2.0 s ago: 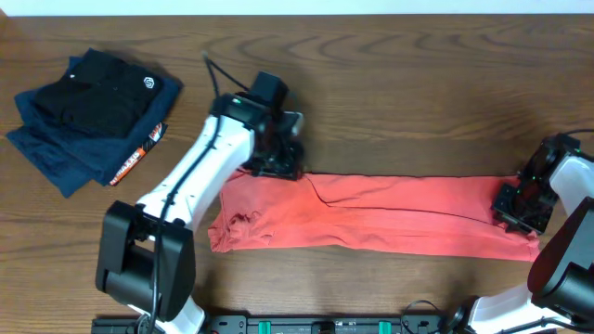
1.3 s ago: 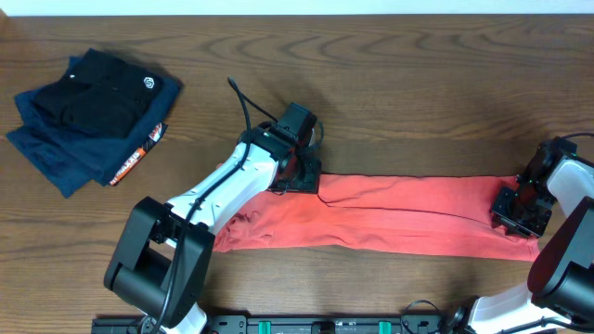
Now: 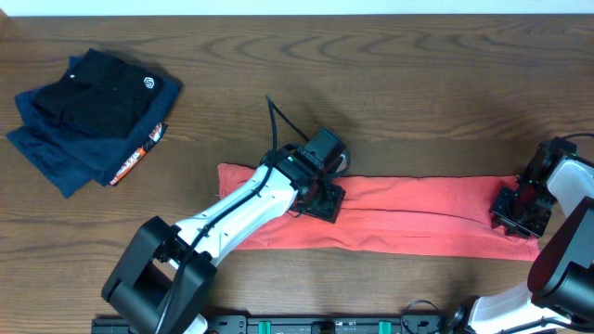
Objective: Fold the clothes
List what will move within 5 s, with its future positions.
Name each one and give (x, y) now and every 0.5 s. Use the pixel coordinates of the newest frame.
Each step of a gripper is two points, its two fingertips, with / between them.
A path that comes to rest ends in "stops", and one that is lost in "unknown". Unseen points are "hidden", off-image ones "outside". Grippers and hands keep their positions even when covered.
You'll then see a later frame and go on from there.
red shirt: (368, 213) (368, 213) (368, 213) (368, 213) (371, 202) (371, 183) (366, 174) (365, 175) (364, 175) (367, 175) (376, 175)
robot's left gripper: (316, 204)/(338, 212) (263, 190)/(287, 191) (259, 202)/(283, 201) (259, 205)/(282, 202) (263, 196)/(285, 192) (260, 157)/(281, 152) (251, 145)/(276, 136) (231, 144)/(260, 133) (231, 150)/(260, 139) (230, 157)/(260, 146) (229, 162)/(259, 151)
robot's right gripper: (495, 226)/(505, 232) (497, 209)/(520, 222) (505, 201)/(534, 212) (503, 219)/(512, 224) (496, 223)/(505, 229) (501, 179)/(510, 186) (491, 170)/(510, 180) (518, 175)/(546, 185) (507, 184)/(516, 187) (525, 190)/(525, 190) (504, 171)/(504, 171)

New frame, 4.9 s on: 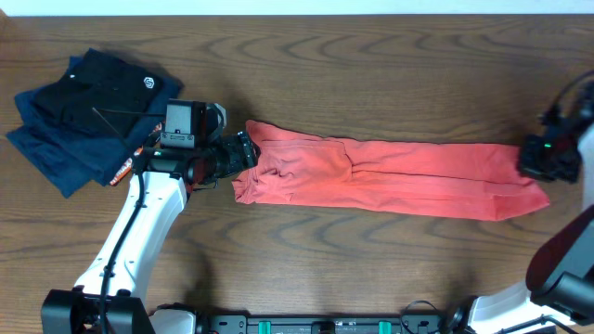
red shirt: (381, 175) (357, 174) (352, 173) stops
robot's left gripper: (230, 161)/(260, 150) (229, 166)/(259, 155) (229, 169)/(259, 158) (229, 169)/(259, 158) (229, 170)/(259, 159) (229, 170)/(259, 159) (229, 171)/(259, 160) (229, 172)/(259, 161) (227, 171)/(261, 161) (231, 177)/(266, 172) (232, 175)/(267, 170)
robot's right gripper: (519, 172)/(519, 172) (452, 164)/(452, 164) (426, 161)/(427, 161) (414, 163)/(416, 163) (398, 162)/(411, 163) (420, 172)/(439, 172) (410, 180)/(425, 183) (394, 143)/(403, 145) (389, 152)/(400, 153) (379, 150)/(400, 152) (380, 139)/(401, 140)

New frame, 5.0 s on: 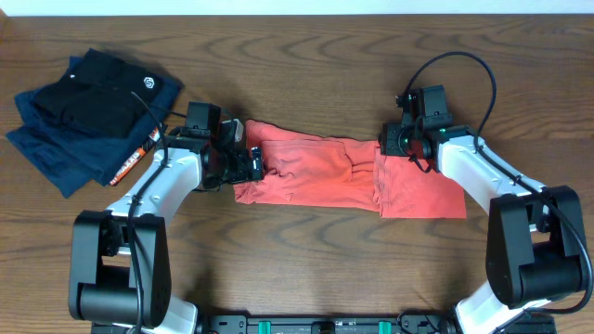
robot's right gripper: (380, 139)/(401, 140) (388, 149)/(388, 149) (389, 136)/(389, 136) (394, 121)/(395, 121) (377, 134)/(397, 137) (382, 163)/(398, 165) (382, 183)/(385, 183) (381, 197)/(381, 197) (382, 198)/(382, 198) (367, 208)/(376, 206) (377, 192)/(402, 193)

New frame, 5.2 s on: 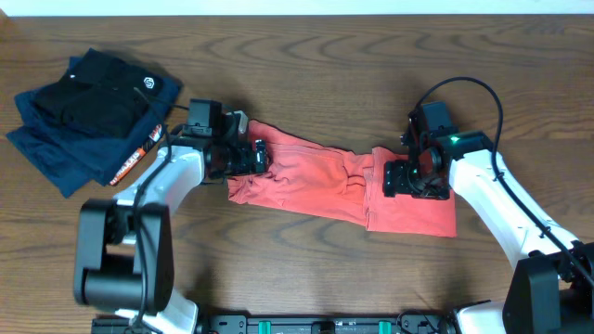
red shirt: (345, 184) (310, 176) (274, 169) (292, 173) (323, 180) (332, 182) (340, 185) (340, 185) (343, 186) (358, 190) (358, 188)
robot's left gripper: (239, 164)/(273, 161) (277, 177)/(278, 177) (197, 147)/(198, 147) (290, 150)/(291, 150) (340, 182)/(342, 183) (364, 176)/(365, 176) (364, 171)/(366, 171) (370, 167)/(371, 167) (381, 176)/(400, 177) (321, 142)/(339, 140) (303, 152)/(324, 151)
robot's right gripper: (384, 189)/(418, 191) (388, 190)/(421, 192) (413, 184)/(446, 190) (413, 184)/(447, 190) (414, 186)/(448, 192) (414, 188)/(448, 194) (412, 183)/(431, 186) (387, 191)/(404, 193) (386, 193)/(405, 195) (421, 154)/(443, 159) (400, 182)/(427, 186)

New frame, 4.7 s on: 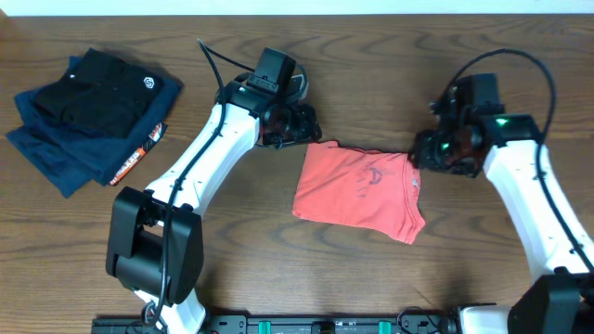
red shirt: (358, 188) (358, 188) (358, 188) (355, 179) (351, 170) (344, 164) (321, 172) (323, 176) (325, 180) (327, 185) (337, 181)
robot's left gripper: (304, 137)/(322, 135) (299, 164)/(320, 164) (301, 169)/(323, 174) (300, 169)/(321, 174) (290, 165)/(312, 170) (227, 136)/(251, 134) (208, 135)/(231, 130) (192, 135)/(216, 128) stops
robot's right gripper: (406, 159)/(428, 163) (399, 192)/(428, 197) (390, 200)/(419, 205) (397, 199)/(397, 199) (391, 137)/(391, 137) (339, 138)/(339, 138) (272, 156)/(272, 156) (267, 169)/(267, 169) (321, 166)/(321, 166) (356, 169)/(356, 169) (374, 162)/(375, 162)

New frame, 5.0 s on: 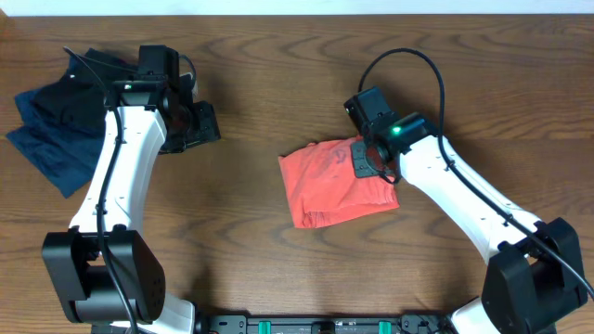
red shirt: (337, 181) (339, 182) (340, 182) (337, 184) (334, 183) (329, 184) (327, 185) (344, 194) (366, 206) (371, 208) (371, 208)
robot's left gripper: (195, 138)/(218, 132) (228, 120)/(250, 117) (299, 137)/(317, 141) (295, 164)/(311, 166) (273, 186)/(291, 183) (274, 144)/(304, 143) (288, 166)/(317, 168) (291, 177)/(319, 180) (295, 189)/(322, 192) (315, 171)/(343, 176) (343, 185)/(365, 192)
robot's right gripper: (374, 162)/(375, 162) (383, 174)/(397, 173) (368, 177)/(369, 177) (372, 204)/(375, 204) (402, 174)/(420, 175) (341, 188)/(357, 187) (340, 205)/(343, 205) (376, 222)/(376, 222) (399, 228)/(399, 228) stops

